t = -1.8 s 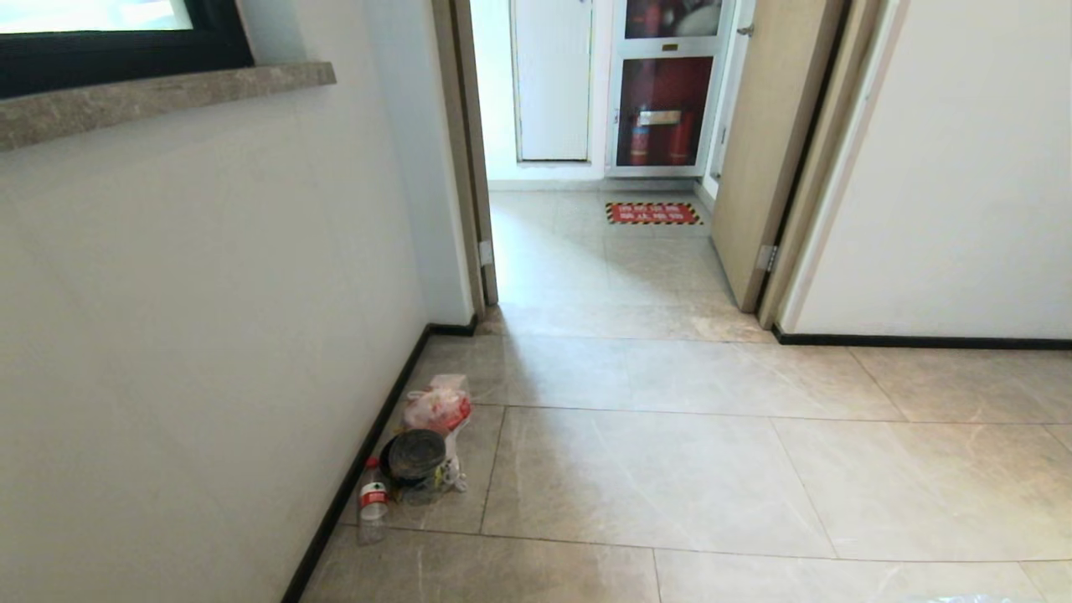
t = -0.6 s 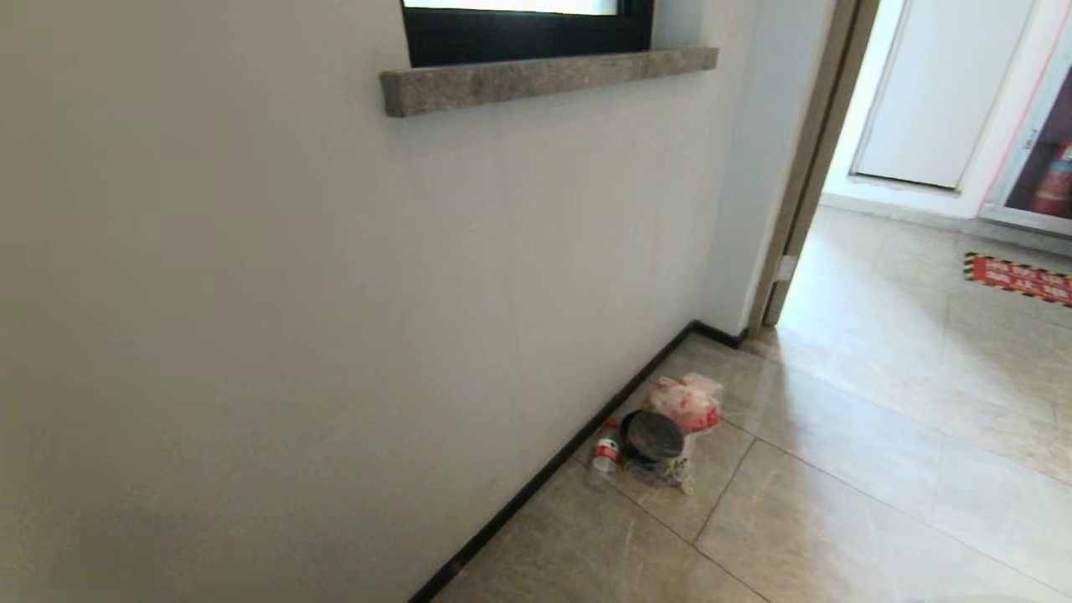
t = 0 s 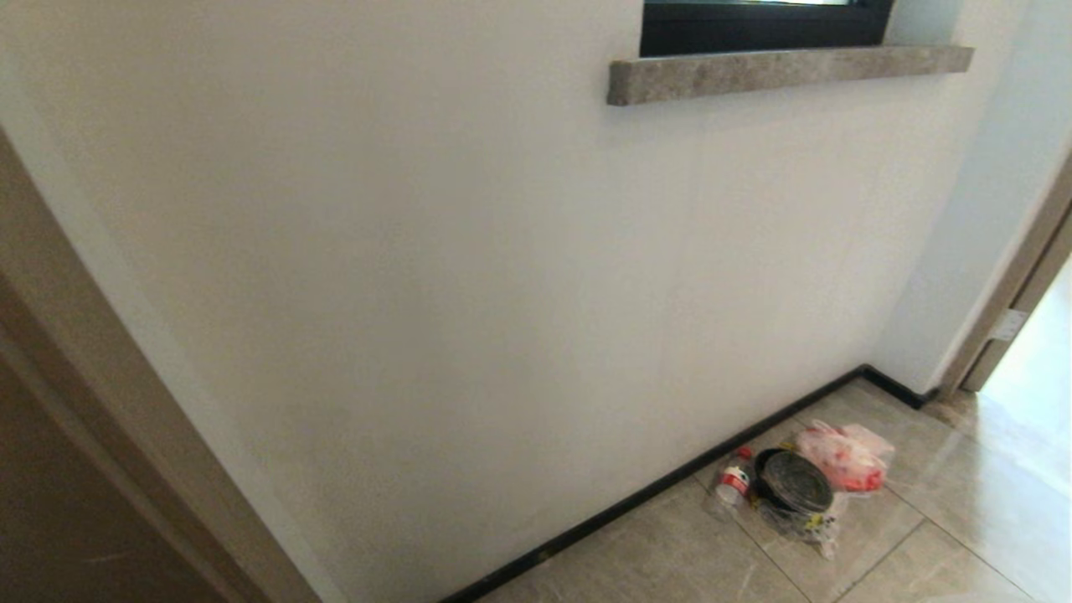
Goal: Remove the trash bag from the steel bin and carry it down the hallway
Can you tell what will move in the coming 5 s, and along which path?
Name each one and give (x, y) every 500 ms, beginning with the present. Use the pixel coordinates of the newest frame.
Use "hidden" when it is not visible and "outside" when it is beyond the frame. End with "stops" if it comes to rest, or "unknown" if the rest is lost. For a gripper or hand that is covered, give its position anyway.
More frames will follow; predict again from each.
translucent white plastic trash bag: hidden (975, 601) (972, 601) (975, 601) (972, 601) (947, 601) (925, 601) (888, 601) (891, 601) (933, 601) (895, 595)
robot's right gripper: outside outside outside outside outside outside outside outside outside outside (1018, 518)

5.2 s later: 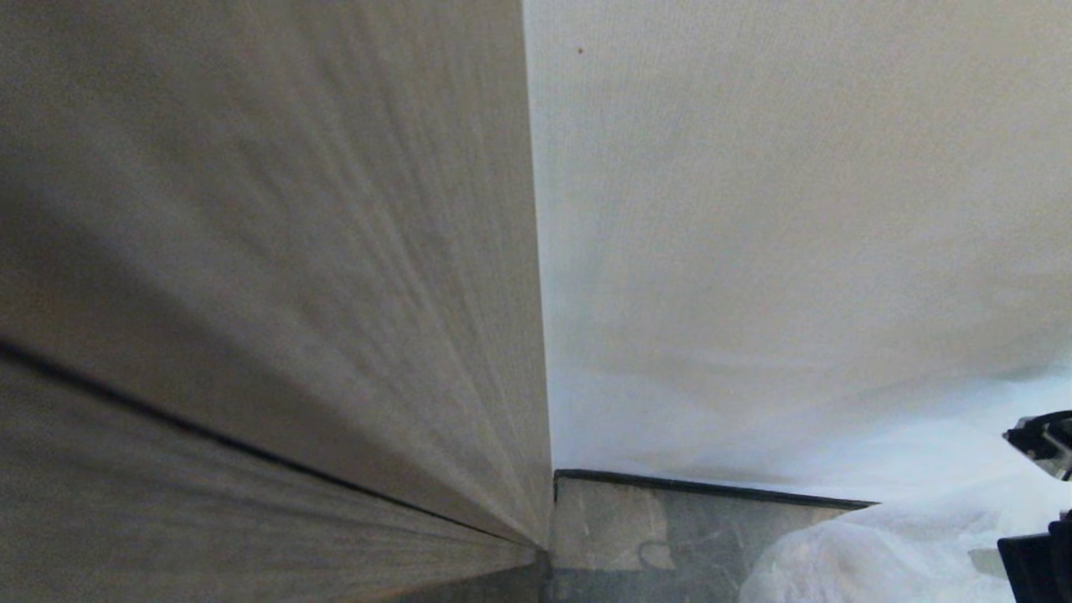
translucent white plastic trash bag: (864, 590) (868, 588) (871, 586) (862, 582) (852, 577) (838, 573) (816, 567) (794, 561) (778, 554) (770, 545) (766, 539)
robot's right gripper: (988, 540) (955, 556) (938, 553) (930, 553) (957, 534) (1004, 558) (997, 544) (949, 485) (949, 482) (1010, 530) outside

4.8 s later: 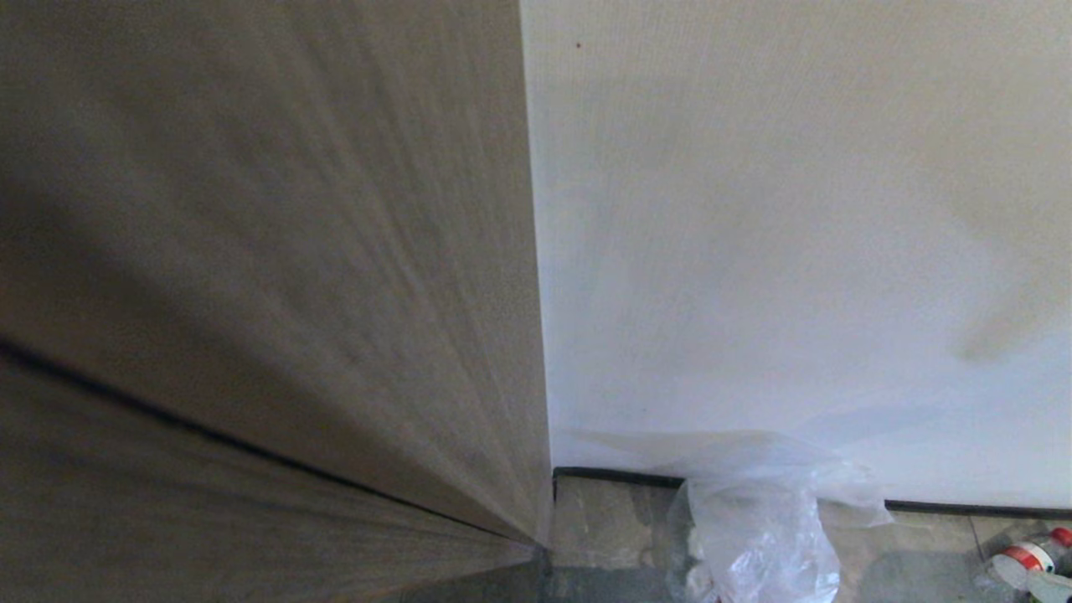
robot's right gripper: (1048, 569) outside outside outside stops

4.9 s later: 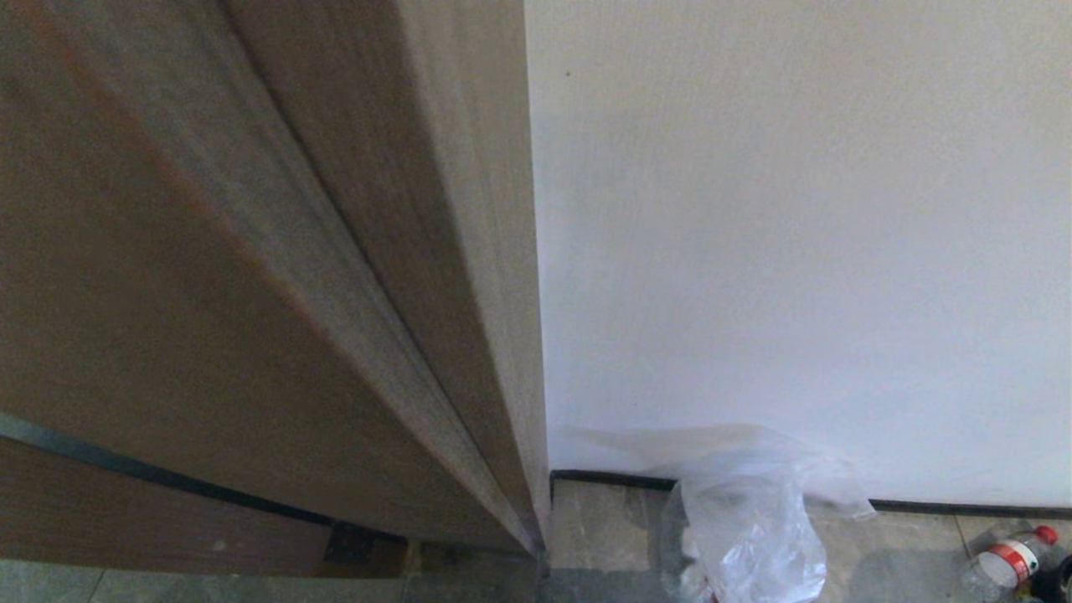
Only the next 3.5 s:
translucent white plastic trash bag: (754, 538) (747, 550) (739, 561) (738, 567) (737, 574) stops

